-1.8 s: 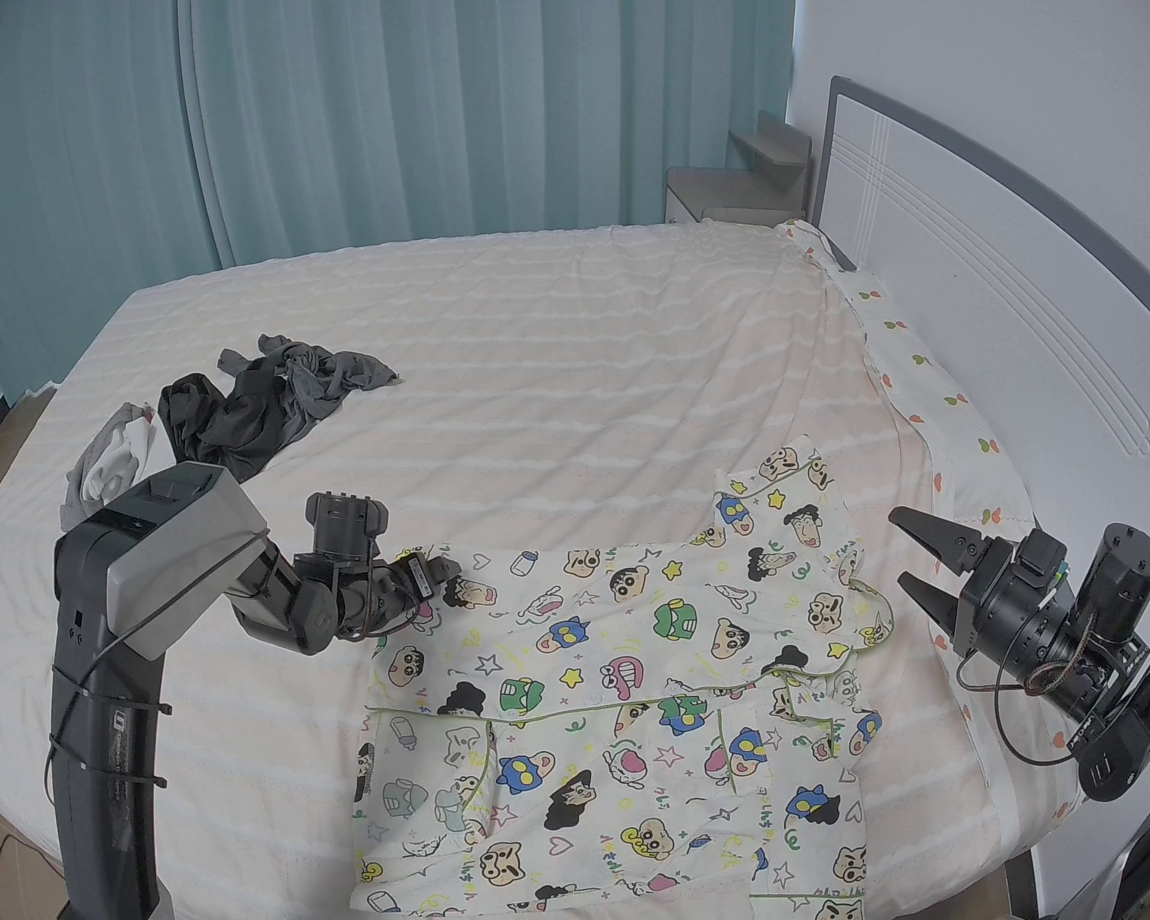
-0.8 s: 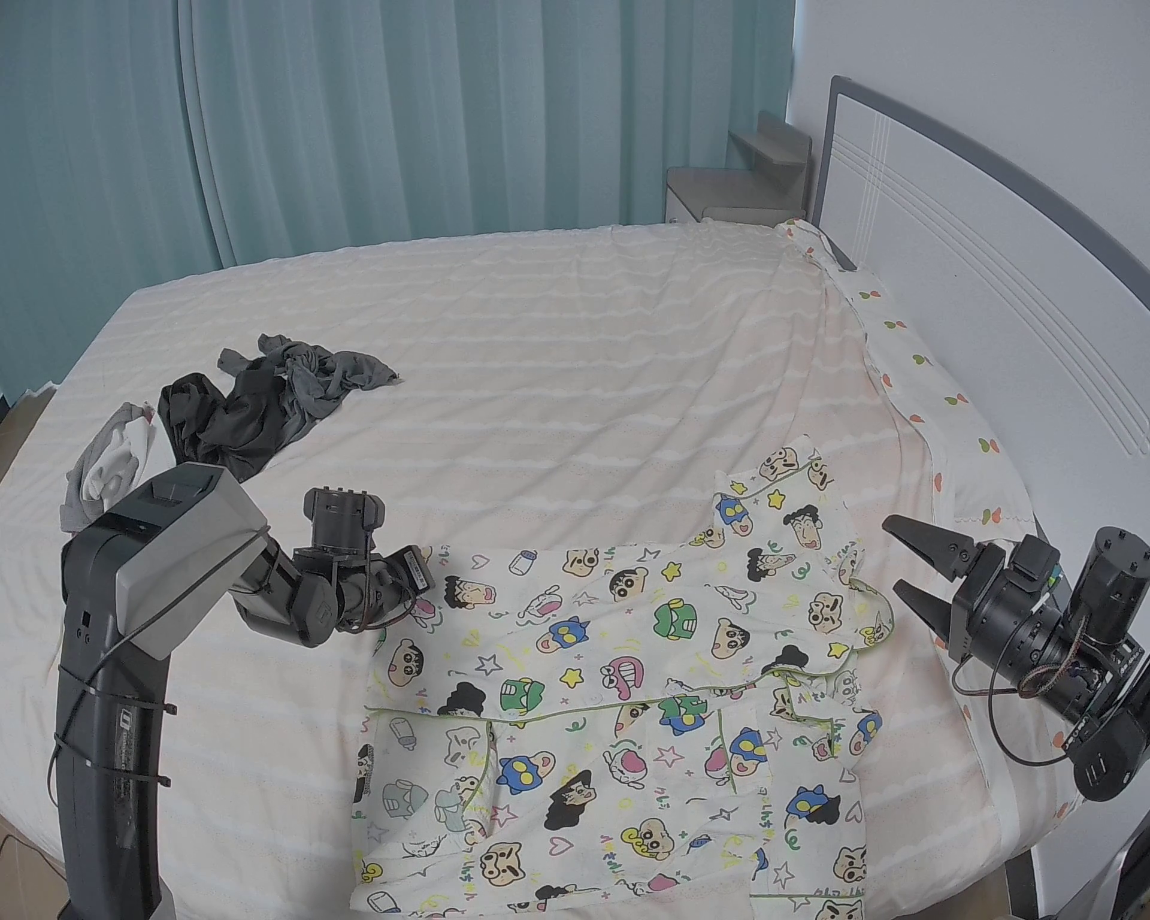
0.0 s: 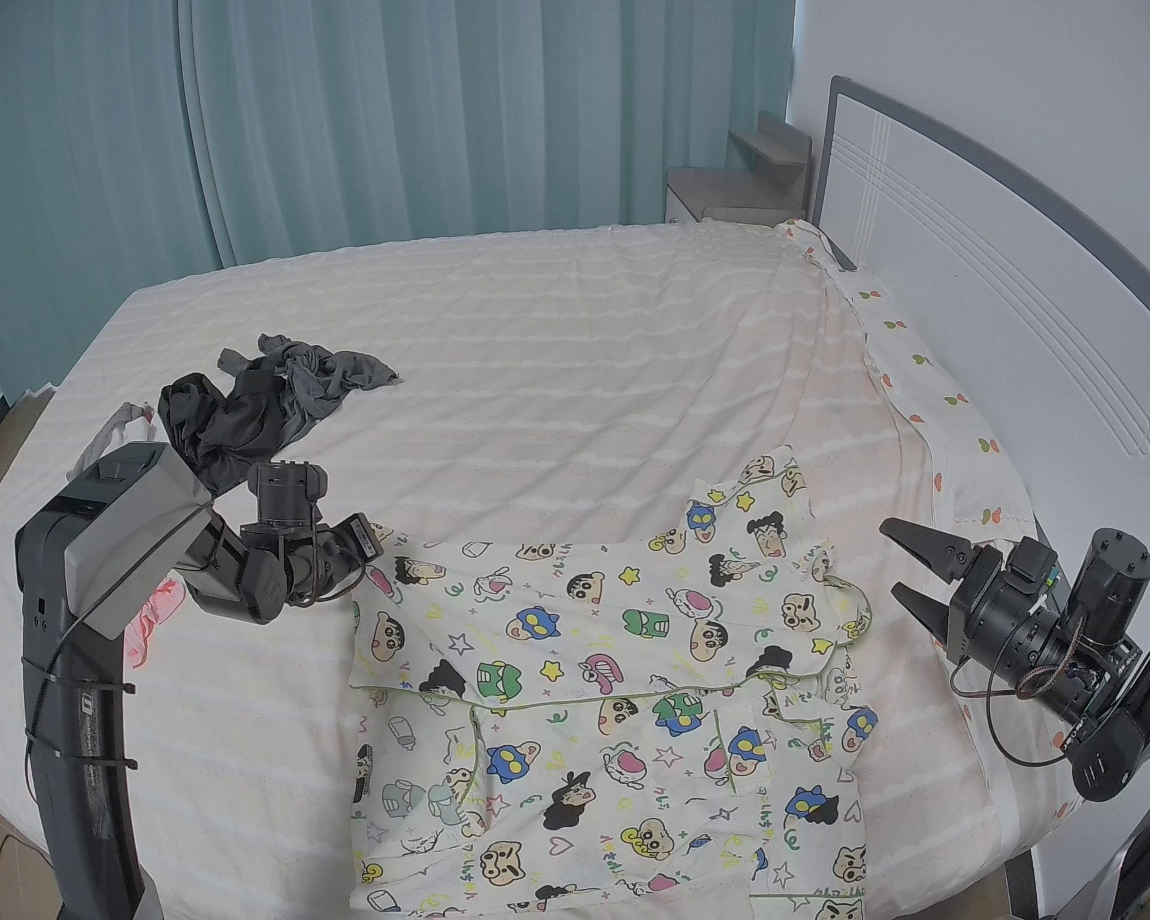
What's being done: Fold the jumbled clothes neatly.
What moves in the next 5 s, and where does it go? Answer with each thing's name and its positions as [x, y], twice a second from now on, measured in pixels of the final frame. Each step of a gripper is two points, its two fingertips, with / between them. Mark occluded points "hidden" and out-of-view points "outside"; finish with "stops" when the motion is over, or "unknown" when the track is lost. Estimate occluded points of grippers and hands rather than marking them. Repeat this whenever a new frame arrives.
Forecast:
white cartoon-print pajama shirt: [613, 708] [597, 704] stops
robot's left gripper: [356, 543]/[359, 541] [320, 522]/[323, 520] [290, 539]/[342, 497] [397, 633]/[468, 596] [407, 733]/[496, 725] [421, 751]/[512, 752] [439, 768]/[443, 769] [381, 735]/[385, 736] [380, 728]/[384, 728] stops
robot's right gripper: [889, 517]/[898, 579] [889, 518]/[897, 579] [889, 517]/[898, 579] [890, 517]/[898, 579] [891, 515]/[899, 577] [892, 515]/[899, 576] [892, 515]/[899, 577] [892, 515]/[899, 577] [879, 536]/[889, 597] [764, 664]/[801, 697] [764, 729]/[834, 729]

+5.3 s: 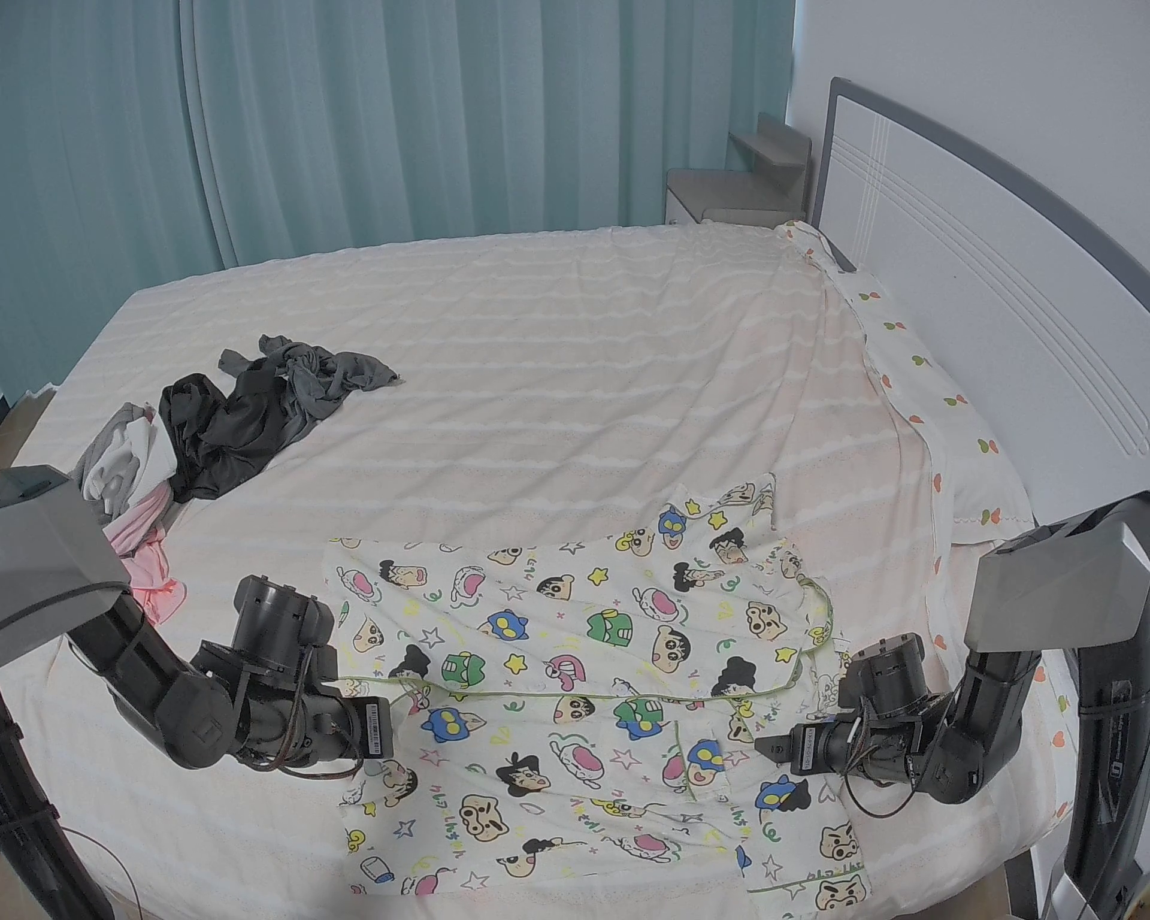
white cartoon-print pajama shirt: [591, 701] [590, 700] [589, 700] [588, 699] [588, 691] [588, 682] [588, 668] [589, 644] [590, 620] [591, 606] [590, 606]
robot's left gripper: [377, 727]/[381, 727] [327, 682]/[331, 682] [320, 664]/[323, 663] [303, 681]/[322, 678] [282, 705]/[346, 686] [278, 741]/[332, 705] [302, 801]/[353, 757] [323, 788]/[377, 733] [362, 767]/[419, 712] [382, 758]/[405, 741] [387, 756]/[390, 754]
robot's right gripper: [767, 731]/[839, 726] [767, 729]/[839, 724] [769, 727]/[840, 723] [775, 719]/[847, 717] [784, 709]/[854, 715] [817, 680]/[874, 708] [838, 690]/[889, 715] [822, 702]/[875, 723] [819, 699]/[871, 720] [827, 696]/[882, 717] [822, 722]/[881, 719]

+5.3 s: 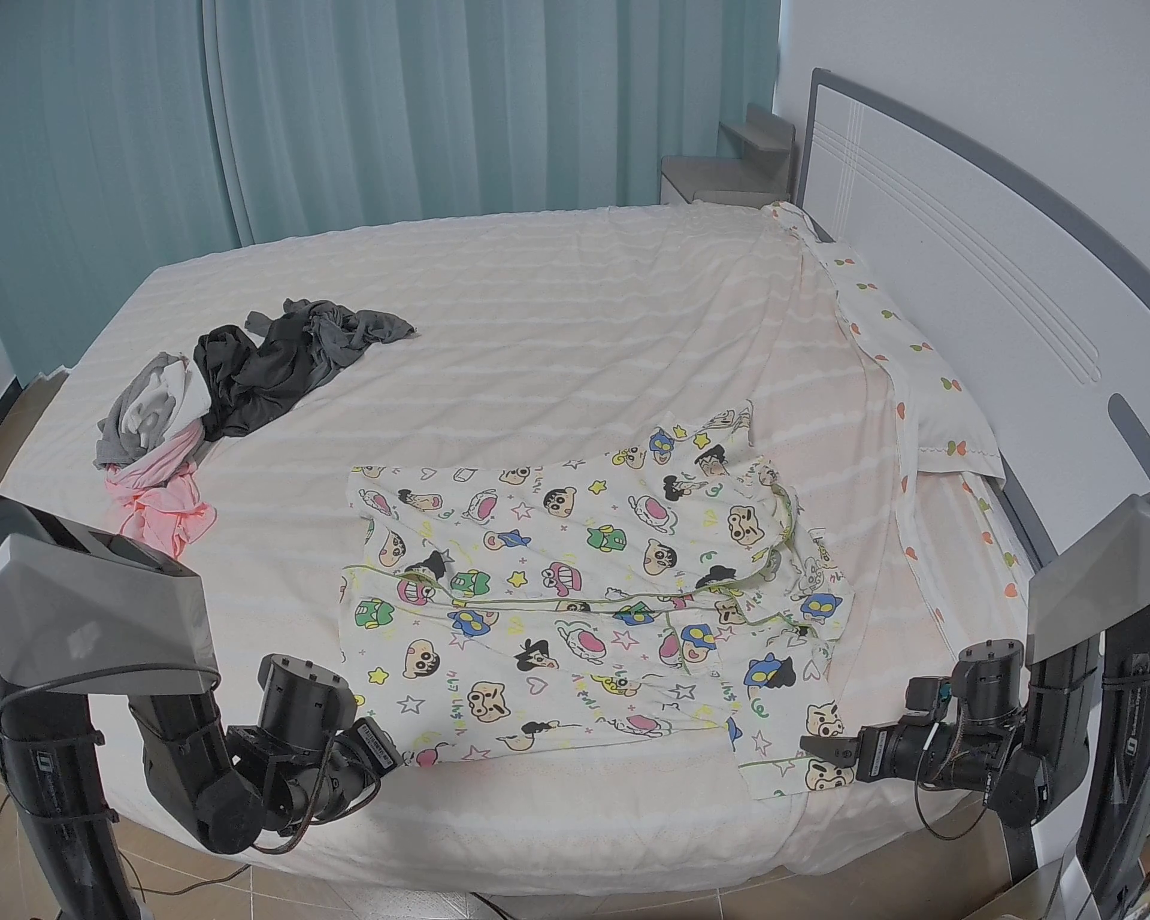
white cartoon-print pajama shirt: [589, 606] [589, 611] [589, 617] [589, 624] stops
robot's left gripper: [378, 753]/[381, 750] [373, 754]/[376, 752] [361, 775]/[364, 773] [351, 796]/[354, 794] [343, 814]/[346, 812] [313, 840]/[373, 802] [301, 785]/[335, 720] [287, 763]/[292, 685] [280, 763]/[280, 683] stops
robot's right gripper: [801, 735]/[859, 726] [821, 750]/[827, 749] [826, 785]/[829, 784] [833, 818]/[837, 817] [838, 830]/[842, 828] [818, 827]/[877, 809] [879, 725]/[936, 724] [879, 457]/[909, 510] [757, 444]/[789, 499] [725, 474]/[759, 524] [734, 465]/[767, 516]

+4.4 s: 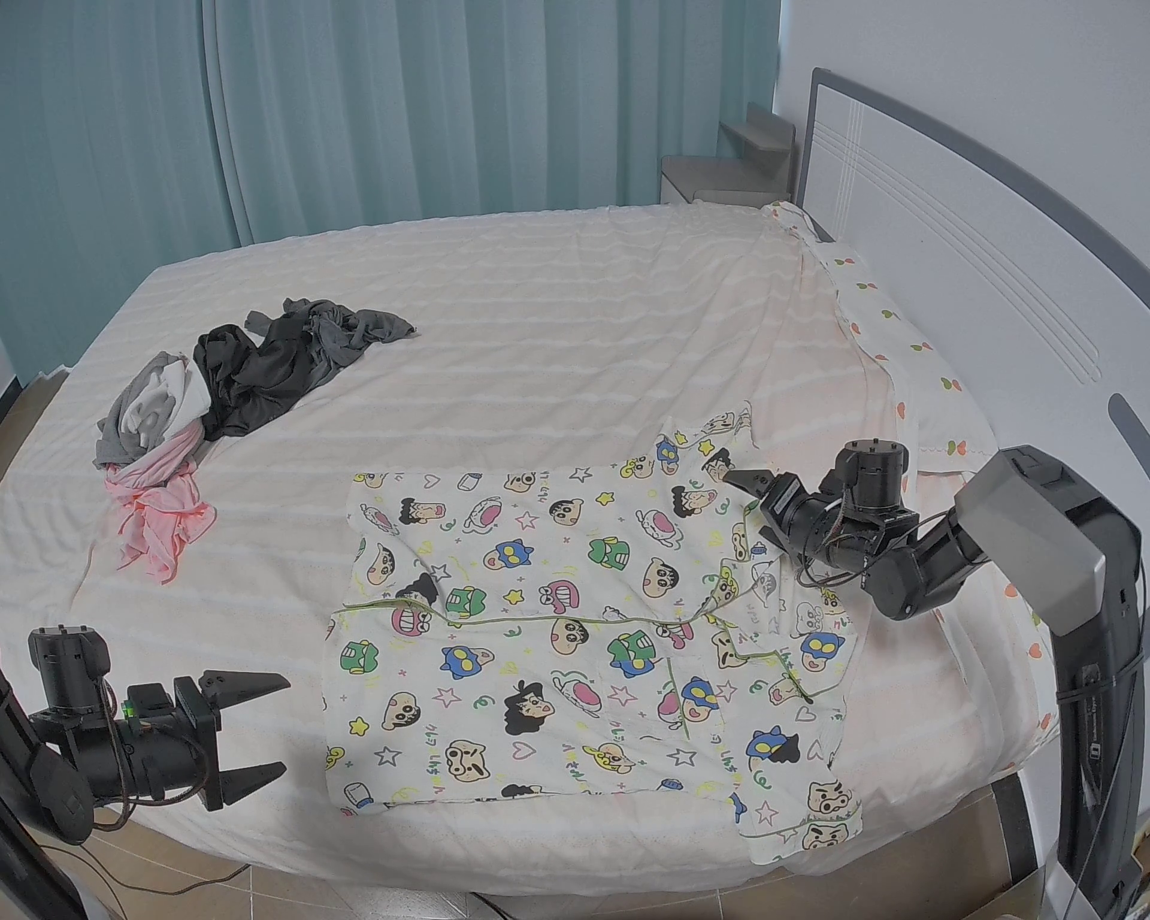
white cartoon-print pajama shirt: [589, 632] [589, 632] [589, 632] [589, 623] [588, 596] [588, 579] stops
robot's left gripper: [279, 763]/[279, 683] [279, 764]/[280, 684] [279, 764]/[279, 684] [280, 764]/[281, 684] [283, 766]/[288, 688] [284, 767]/[289, 689] [284, 767]/[290, 689] [281, 766]/[290, 690] [313, 775]/[369, 730] [330, 758]/[400, 729] [339, 739]/[405, 705]
robot's right gripper: [725, 472]/[760, 523] [729, 473]/[762, 523] [771, 433]/[803, 489] [833, 535]/[873, 581] [871, 654]/[920, 662] [823, 683]/[868, 672] [792, 727]/[837, 701] [784, 729]/[799, 718] [795, 723]/[797, 722] [803, 739]/[805, 738] [806, 736]/[807, 735]

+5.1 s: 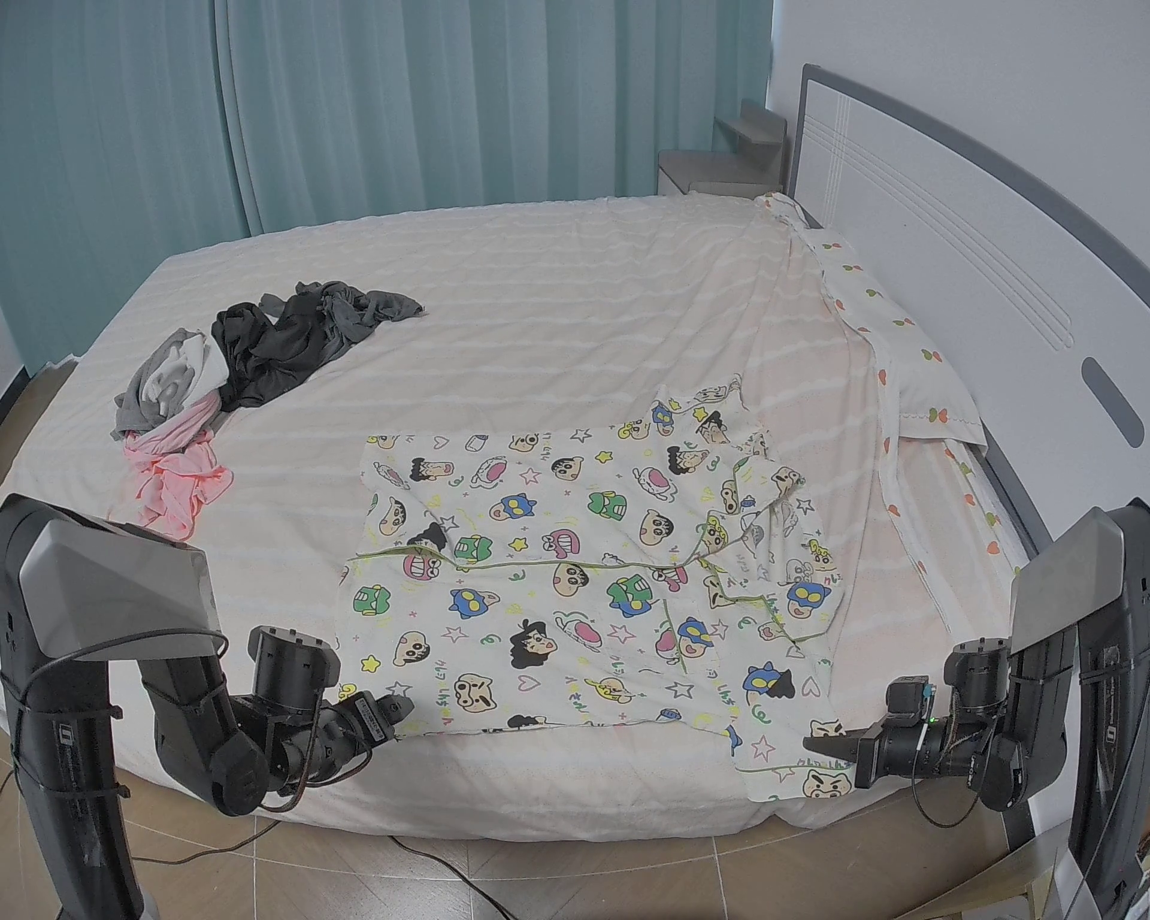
robot's left gripper: [342, 733]/[407, 698] [354, 718]/[418, 682] [386, 710]/[389, 709] [376, 708]/[379, 707] [374, 704]/[377, 702] [375, 703]/[377, 701] [373, 708]/[376, 707] [362, 712]/[365, 711] [361, 711]/[363, 709] [358, 693]/[361, 690] [360, 632]/[363, 630]
robot's right gripper: [805, 736]/[807, 735] [806, 736]/[808, 734] [808, 737]/[809, 736] [820, 753]/[821, 752] [808, 742]/[817, 735] [768, 721]/[809, 694] [774, 709]/[779, 707] [788, 736]/[790, 736] [790, 734]/[792, 733] [791, 714]/[792, 713] [793, 645]/[795, 645]

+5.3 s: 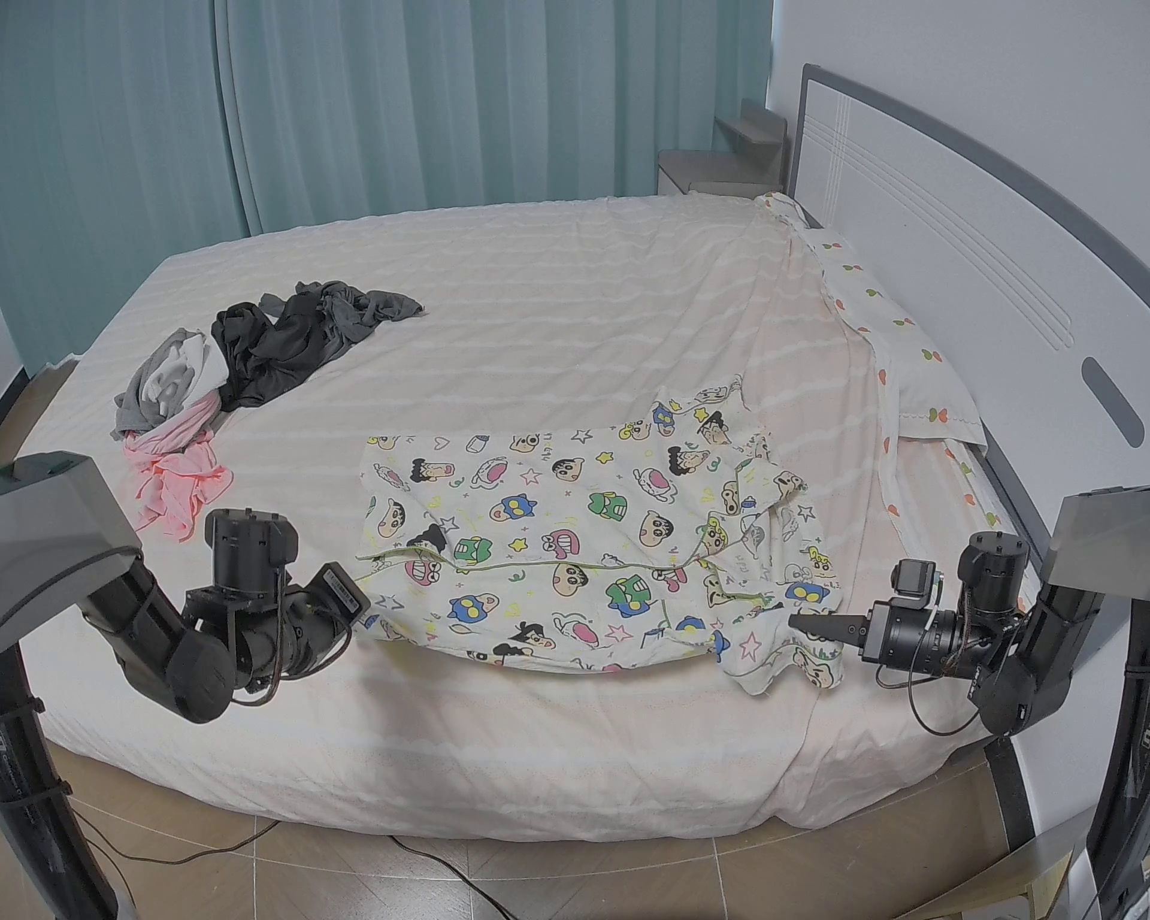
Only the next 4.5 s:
white cartoon-print pajama shirt: [598, 548] [597, 534] [597, 527] stops
robot's left gripper: [356, 596]/[358, 594] [367, 550]/[370, 548] [383, 549]/[385, 547] [364, 574]/[405, 520] [307, 557]/[346, 493] [267, 660]/[290, 579] [275, 726]/[282, 641] [276, 742]/[284, 657] stops
robot's right gripper: [789, 607]/[790, 607] [784, 543]/[785, 544] [778, 525]/[779, 526] [765, 518]/[790, 533] [835, 489]/[861, 519] [844, 489]/[862, 547] [762, 552]/[789, 613] [756, 549]/[787, 610] [809, 526]/[834, 588] [839, 518]/[861, 580]

